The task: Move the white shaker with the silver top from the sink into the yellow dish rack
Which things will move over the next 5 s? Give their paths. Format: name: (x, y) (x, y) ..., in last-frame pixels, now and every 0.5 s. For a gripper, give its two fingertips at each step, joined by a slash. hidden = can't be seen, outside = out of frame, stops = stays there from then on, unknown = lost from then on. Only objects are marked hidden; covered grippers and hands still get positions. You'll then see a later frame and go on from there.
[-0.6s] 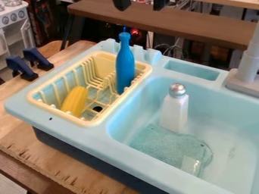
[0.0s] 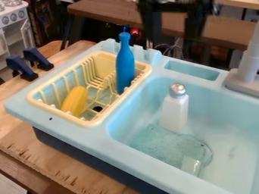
white shaker with silver top: (175, 109) (175, 109) (175, 109) (175, 109) (175, 109) (182, 102) (195, 90) (168, 65) (115, 66) (95, 82) (91, 95)
black robot gripper: (154, 41)/(191, 45) (157, 58)/(191, 64) (160, 74)/(192, 84) (162, 87)/(192, 99) (164, 89)/(186, 98) (173, 82)/(192, 89) (184, 68)/(206, 76) (151, 37)/(174, 45) (93, 41)/(117, 46) (76, 61)/(97, 64) (76, 75)/(95, 79)

